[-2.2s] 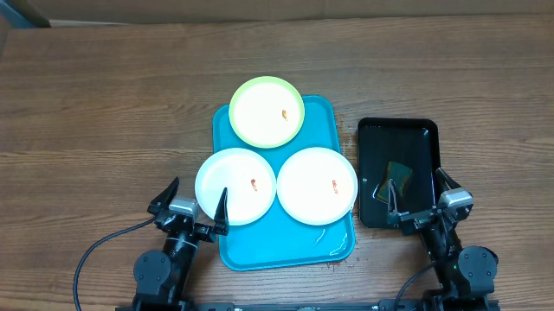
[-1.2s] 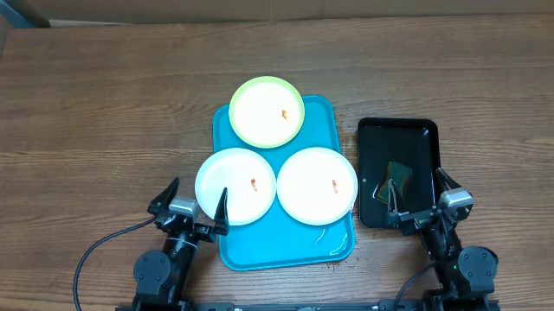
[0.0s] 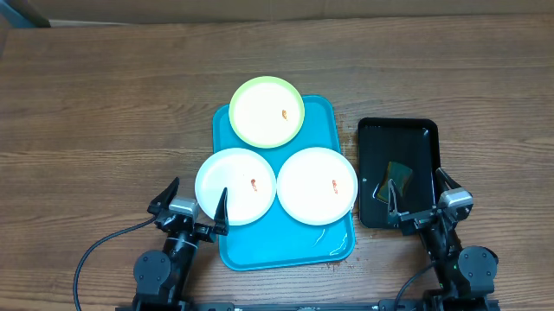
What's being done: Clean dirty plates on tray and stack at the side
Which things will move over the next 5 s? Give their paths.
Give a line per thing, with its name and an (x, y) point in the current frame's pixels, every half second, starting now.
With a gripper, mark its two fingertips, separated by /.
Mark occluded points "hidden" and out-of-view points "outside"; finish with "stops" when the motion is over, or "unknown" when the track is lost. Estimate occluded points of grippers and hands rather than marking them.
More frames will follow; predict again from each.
green and yellow sponge: (395, 182) (395, 182) (395, 182) (395, 183) (394, 184) (394, 186) (393, 186) (394, 185) (397, 184) (397, 190) (397, 195)
robot's left gripper: (180, 179)/(225, 189) (180, 179)/(225, 189) (168, 179)/(214, 185) (186, 168)/(233, 190) (189, 157)/(235, 180) (238, 144)/(268, 168) (243, 146)/(271, 173) (245, 144)/(272, 167) (248, 143)/(274, 161) (249, 147)/(275, 159) (186, 160)/(231, 160)
robot's right gripper: (392, 181)/(437, 172) (392, 181)/(437, 172) (383, 187)/(421, 174) (396, 182)/(437, 171) (384, 148)/(426, 146) (387, 165)/(411, 177) (392, 184)/(393, 185) (394, 169)/(402, 172) (401, 182)/(404, 184) (395, 175)/(403, 179) (390, 175)/(408, 181)

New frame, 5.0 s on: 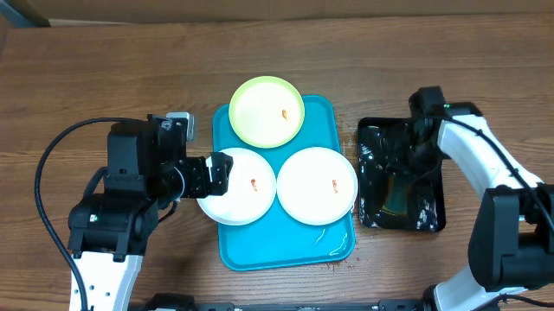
robot's left gripper: (186, 160)/(231, 160) (184, 160)/(228, 159) (185, 167)/(229, 165) (190, 168)/(233, 167) (190, 169)/(234, 167) (190, 169)/(234, 167) (190, 169)/(234, 167) (190, 169)/(234, 166) (190, 169)/(234, 166) (193, 173)/(236, 171) (194, 185)/(236, 180)
robot's right gripper: (390, 175)/(408, 181) (391, 203)/(399, 207) (388, 182)/(401, 188) (392, 185)/(392, 185) (391, 178)/(402, 182) (385, 196)/(385, 196) (386, 176)/(406, 183) (395, 179)/(395, 180) (394, 173)/(409, 179) (393, 188)/(393, 188) (395, 191)/(395, 192)

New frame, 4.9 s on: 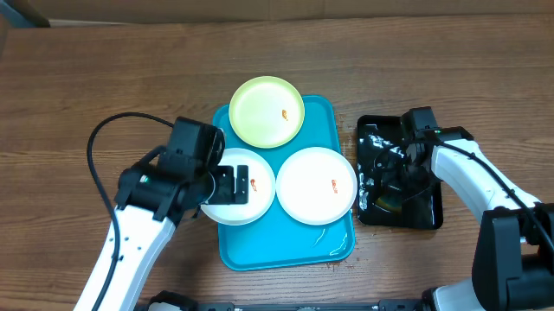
pinkish white plate: (317, 186) (317, 186) (317, 186) (317, 186) (317, 186) (317, 186) (317, 186) (313, 187) (313, 187) (306, 188) (305, 188)
bluish white plate: (235, 187) (232, 187) (228, 187) (225, 187) stops
green and yellow sponge: (392, 195) (392, 195) (392, 195) (392, 194) (392, 194) (392, 194) (392, 194) (392, 194) (393, 185) (394, 187) (394, 178)
robot's left gripper: (199, 184)/(244, 183) (183, 197)/(212, 188) (189, 200)/(197, 199) (170, 193)/(195, 188) (209, 156)/(232, 153) (279, 170)/(282, 170) (293, 187)/(293, 187) (276, 188)/(276, 188) (285, 177)/(285, 177) (272, 189)/(272, 189) (271, 187)/(273, 187)

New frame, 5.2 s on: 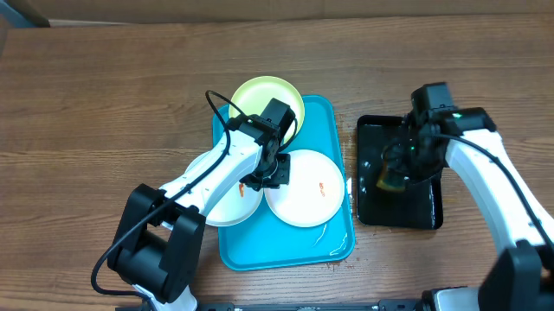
pinkish white plate: (305, 188) (305, 188) (306, 187) (310, 186) (304, 192) (302, 189) (303, 187) (301, 185) (303, 184) (317, 161) (358, 124)
green and yellow sponge: (394, 175) (363, 168) (346, 168) (333, 168) (308, 181) (314, 186) (345, 180) (377, 176) (392, 184) (394, 180) (396, 177)
robot's left gripper: (270, 184)/(274, 184) (266, 167)/(277, 167) (267, 172)/(270, 173) (273, 185)/(273, 185) (262, 189)/(262, 189) (263, 186)/(264, 186) (265, 186)/(265, 186) (261, 186)/(261, 186) (264, 179)/(267, 179) (267, 167)/(267, 167) (335, 104)/(335, 104)
robot's right gripper: (394, 169)/(394, 169) (358, 174)/(358, 174) (349, 173)/(349, 173) (340, 168)/(340, 168) (305, 185)/(306, 185) (324, 187)/(324, 187) (346, 184)/(346, 184) (389, 163)/(390, 163) (394, 178)/(401, 181) (389, 155)/(407, 162) (444, 157)/(461, 175)

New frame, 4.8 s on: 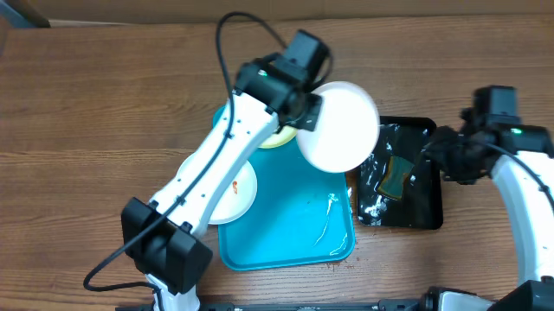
pinkish white plate: (338, 127) (388, 118) (387, 126) (385, 125) (383, 124) (349, 120) (254, 134) (148, 175) (124, 183) stops
bluish white plate: (216, 186) (216, 186) (216, 186) (216, 186) (216, 186) (216, 186) (216, 185) (211, 185) (202, 186) stops
robot's left gripper: (305, 111)/(305, 111) (362, 103)/(362, 103) (370, 108)/(370, 108) (369, 108)/(369, 108) (368, 106)/(368, 106) (353, 115)/(353, 115) (187, 113)/(187, 113) (83, 166)/(90, 161) (158, 183)/(180, 174) (164, 202)/(182, 196) (171, 200)/(177, 198)
robot's right gripper: (424, 153)/(444, 167) (444, 158)/(461, 177) (444, 158)/(460, 177) (444, 158)/(460, 177) (443, 159)/(460, 178) (443, 161)/(459, 180) (442, 162)/(459, 181) (442, 162)/(460, 180) (440, 160)/(458, 179) stops

